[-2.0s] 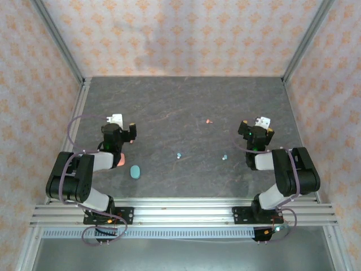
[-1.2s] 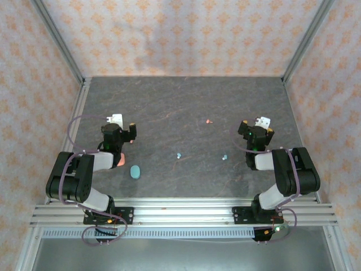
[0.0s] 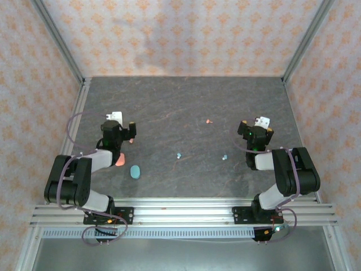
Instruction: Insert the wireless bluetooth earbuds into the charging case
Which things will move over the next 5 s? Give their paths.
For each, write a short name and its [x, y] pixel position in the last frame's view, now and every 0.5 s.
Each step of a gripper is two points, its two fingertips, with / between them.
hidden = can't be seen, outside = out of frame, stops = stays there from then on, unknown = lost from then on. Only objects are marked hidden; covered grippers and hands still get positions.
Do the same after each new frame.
blue earbud charging case: [135, 172] [135, 172] [135, 172] [135, 172] [135, 172] hidden hidden [191, 129] hidden hidden hidden
robot's left gripper: [111, 124]/[131, 123] [95, 119]/[118, 115] [117, 166]/[131, 160] [127, 173]/[141, 168] [132, 173]/[142, 171] [151, 155]/[157, 155] [183, 131]/[187, 134] [187, 131]/[190, 134] [186, 131]/[190, 134] [187, 130]/[191, 134] [183, 115]/[192, 123]
robot's right gripper: [246, 122]/[265, 128] [247, 104]/[267, 110] [234, 103]/[250, 111] [191, 130]/[206, 132] [190, 131]/[204, 133] [195, 126]/[205, 131] [188, 126]/[197, 132] [186, 126]/[193, 132] [185, 127]/[191, 134] [184, 129]/[187, 133] [183, 118]/[185, 121]

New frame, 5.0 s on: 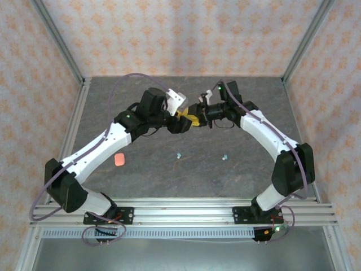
blue earbud charging case: hidden [187, 95] [187, 93] [187, 91] [188, 89] [187, 93] [187, 100] stops
robot's left gripper: [183, 115]/[192, 122] [170, 96]/[181, 102] [183, 96]/[189, 101] [185, 92]/[190, 97] [187, 92]/[189, 94] [186, 97]/[188, 100] [185, 103]/[186, 106] [187, 105]/[188, 109] [187, 106]/[188, 109] [186, 104]/[187, 107] [188, 107]/[188, 110]
robot's right gripper: [184, 117]/[185, 120] [187, 92]/[188, 96] [187, 89]/[187, 93] [187, 89]/[187, 93] [187, 83]/[187, 94] [200, 79]/[202, 85] [190, 100]/[193, 95] [190, 107]/[194, 100] [190, 106]/[193, 103] [190, 95]/[192, 94] [191, 89]/[195, 90]

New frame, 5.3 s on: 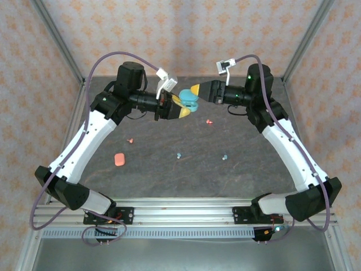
blue earbud charging case: [188, 100] [179, 113] [171, 122] [166, 127] [163, 130] [163, 129] [163, 129] [163, 129] [168, 127] [178, 122] [188, 115]
light blue earbud: [179, 155] [179, 155] [179, 155] [179, 155] [179, 155] [179, 155] [179, 155] [179, 155] [185, 144] [197, 127] [204, 115]
robot's left gripper: [187, 107]/[188, 110] [178, 119]/[179, 122] [169, 127]/[171, 131] [165, 133]/[167, 136] [162, 135]/[164, 139] [162, 135]/[164, 138] [162, 135]/[164, 138] [162, 135]/[164, 138] [165, 132]/[168, 136] [177, 128]/[180, 132] [185, 120]/[188, 123]
robot's right gripper: [192, 90]/[195, 90] [195, 87]/[200, 90] [192, 115]/[199, 119] [183, 151]/[187, 151] [182, 154]/[188, 153] [177, 156]/[183, 155] [177, 156]/[182, 155] [178, 155]/[181, 155] [187, 144]/[189, 144] [199, 124]/[201, 124] [207, 114]/[209, 114]

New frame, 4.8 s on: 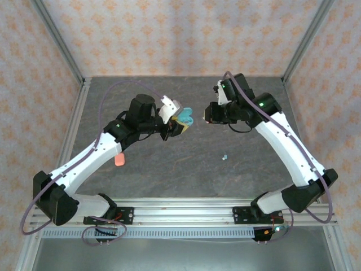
light blue earbud: [204, 117] hidden hidden hidden hidden hidden hidden [192, 116] [190, 119] [189, 125] [188, 126]
robot's right gripper: [207, 116]/[209, 117] [198, 111]/[200, 112] [191, 116]/[194, 117] [189, 116]/[191, 116] [186, 117]/[189, 117] [185, 117]/[191, 118] [184, 117]/[192, 117] [197, 102]/[204, 104] [220, 123]/[225, 127] [223, 148]/[229, 152] [224, 156]/[228, 158]

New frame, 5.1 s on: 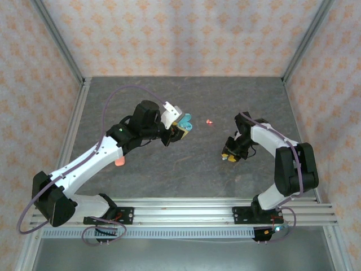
blue earbud charging case: [184, 123] [186, 123] [187, 121] [187, 121] [187, 121] [190, 121] [192, 120] stops
light blue earbud: [225, 158] [225, 158] [225, 158] [224, 150] [223, 143] [216, 134] [207, 124] [200, 117] [201, 120] [200, 122] [199, 124]
robot's left gripper: [182, 127]/[185, 131] [184, 128]/[186, 131] [184, 126]/[187, 129] [184, 126]/[187, 129] [184, 126]/[187, 129] [189, 125]/[191, 128] [192, 123]/[194, 127] [192, 124]/[194, 128] [193, 123]/[195, 127] [193, 125]/[195, 129] [193, 126]/[195, 130]
robot's right gripper: [224, 156]/[229, 159] [225, 157]/[229, 159] [225, 158]/[229, 160] [224, 157]/[227, 158] [225, 147]/[226, 148] [218, 123]/[219, 123] [210, 115]/[210, 115] [203, 119]/[203, 119] [203, 121]/[204, 121] [202, 122]/[202, 122] [202, 124]/[202, 124]

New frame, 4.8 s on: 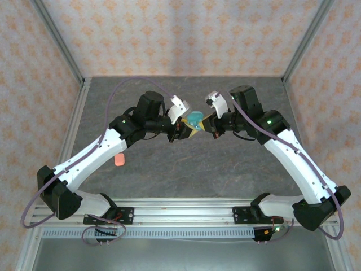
blue earbud charging case: [195, 121] [195, 122] [195, 123] [195, 121] [194, 118] [193, 113] [192, 108] [190, 105] [188, 104] [182, 107] [176, 110]
robot's left gripper: [193, 126]/[195, 129] [193, 127]/[195, 131] [193, 127]/[195, 131] [193, 127]/[195, 131] [192, 121]/[194, 125] [192, 115]/[194, 119] [192, 110]/[195, 114] [189, 108]/[192, 111] [188, 104]/[192, 108] [182, 105]/[196, 121] [150, 107]/[170, 117]
robot's right gripper: [202, 123]/[202, 123] [202, 125]/[203, 124] [199, 128]/[203, 124] [201, 115]/[207, 112] [201, 99]/[209, 100] [195, 102]/[201, 105] [193, 102]/[198, 107] [192, 100]/[194, 103] [192, 97]/[193, 100] [191, 96]/[191, 98] [190, 99]/[191, 101]

